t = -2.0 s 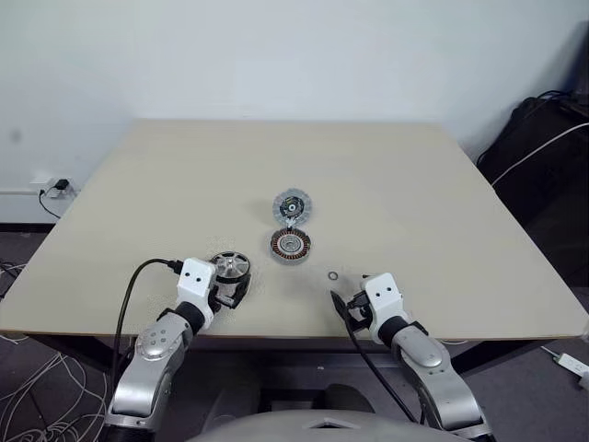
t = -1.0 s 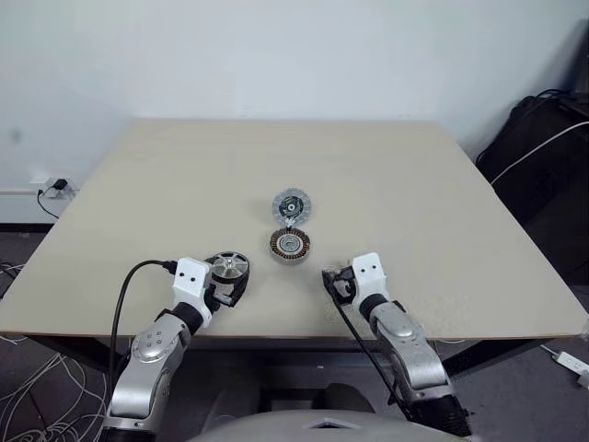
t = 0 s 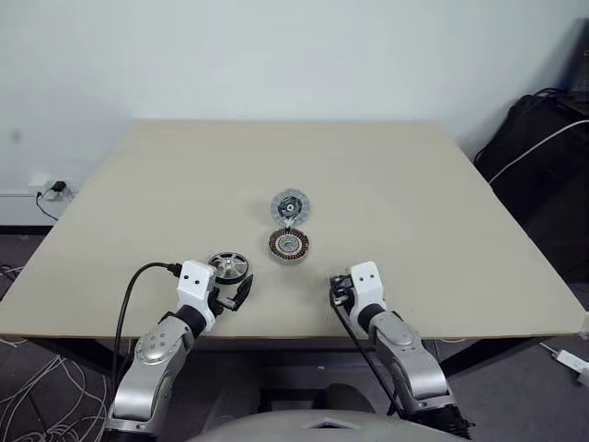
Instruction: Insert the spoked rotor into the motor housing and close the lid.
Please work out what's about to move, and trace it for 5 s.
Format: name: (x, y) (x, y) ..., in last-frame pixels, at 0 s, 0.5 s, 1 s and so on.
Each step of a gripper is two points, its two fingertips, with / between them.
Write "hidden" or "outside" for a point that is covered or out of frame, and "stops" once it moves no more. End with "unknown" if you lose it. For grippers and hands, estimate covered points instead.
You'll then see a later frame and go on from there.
right gripper: (330, 279)/(335, 277) (298, 246)/(303, 243) (290, 245)/(294, 242) (281, 244)/(286, 241) (276, 243)/(281, 240) (277, 242)/(281, 239) (277, 242)/(281, 239) (276, 242)/(280, 239) stops

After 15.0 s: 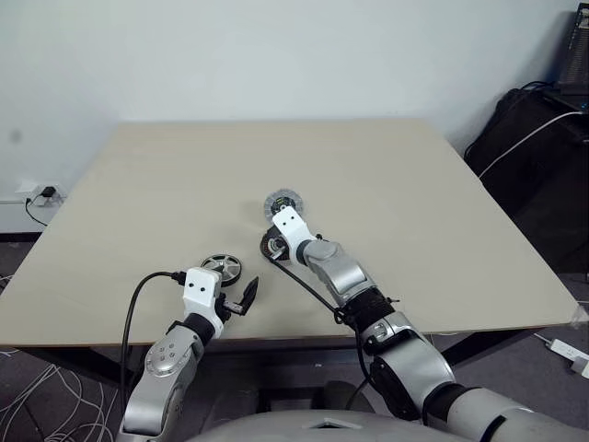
spoked rotor: (221, 270) (221, 270) (221, 270) (221, 270) (221, 270) (223, 268) (230, 265) (249, 250) (272, 226) (291, 226) (296, 232)
left gripper: (224, 265)/(259, 276) (224, 265)/(259, 276) (225, 263)/(260, 274) (225, 264)/(260, 275) (225, 264)/(260, 275) (195, 264)/(220, 258) (222, 269)/(229, 261) (234, 251)/(239, 243) (253, 229)/(258, 221) (273, 227)/(277, 219) (281, 230)/(285, 222)
right gripper: (274, 242)/(279, 239) (275, 241)/(280, 239) (278, 239)/(283, 236) (275, 243)/(280, 240) (279, 237)/(285, 234) (307, 244)/(312, 242) (316, 248)/(321, 246) (318, 247)/(322, 245) (322, 248)/(327, 246) (331, 251)/(336, 249) (335, 252)/(340, 250)

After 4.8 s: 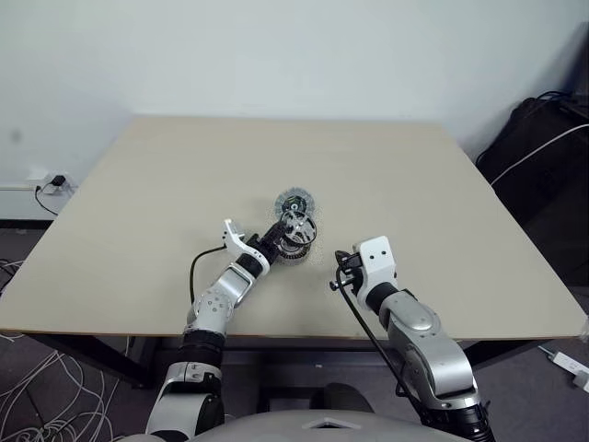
spoked rotor: (297, 228) (294, 236) (292, 242) (291, 244) (290, 244) (289, 245) (289, 245) (290, 245) (293, 244) (306, 253) (308, 264)
motor housing with copper coils: (292, 246) (292, 246) (292, 246) (291, 246) (290, 247) (289, 247) (289, 248) (290, 247) (293, 246) (305, 256) (307, 268)
round gray motor lid: (294, 206) (294, 206) (294, 207) (291, 208) (290, 208) (290, 209) (290, 209) (290, 209) (300, 209) (327, 226) (343, 250)
left gripper: (281, 228)/(284, 220) (282, 232)/(286, 225) (280, 235)/(285, 231) (270, 233)/(283, 237) (262, 256)/(272, 257) (263, 272)/(268, 270) (268, 273)/(273, 271) stops
right gripper: (335, 252)/(340, 250) (336, 252)/(341, 250) (337, 251)/(342, 249) (329, 247)/(335, 245) (302, 241)/(307, 239) (290, 246)/(296, 242) (288, 260)/(297, 248) (288, 265)/(298, 239) (289, 262)/(301, 232) (296, 269)/(312, 242) (295, 271)/(316, 249)

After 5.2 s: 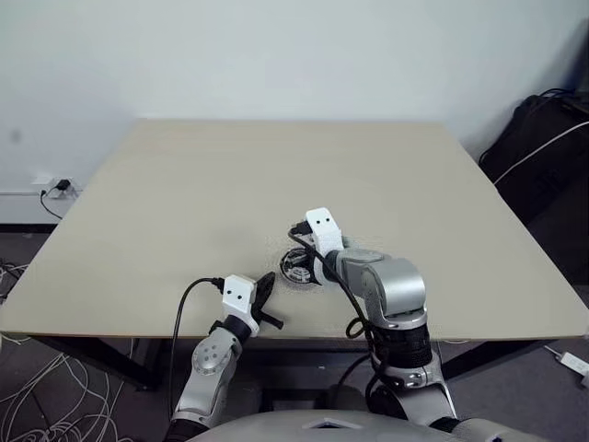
round gray motor lid: (339, 258) hidden (338, 262) (334, 260) (306, 259) (308, 263) (308, 263) (306, 262) (300, 264) stops
right gripper: (287, 265)/(312, 246) (272, 239)/(296, 227) (375, 241)/(426, 218) (336, 267)/(352, 255) (308, 259)/(327, 246) (338, 247)/(352, 237) (319, 271)/(338, 257) (306, 277)/(326, 262) (297, 280)/(318, 262) (298, 258)/(316, 244) (291, 268)/(315, 248)

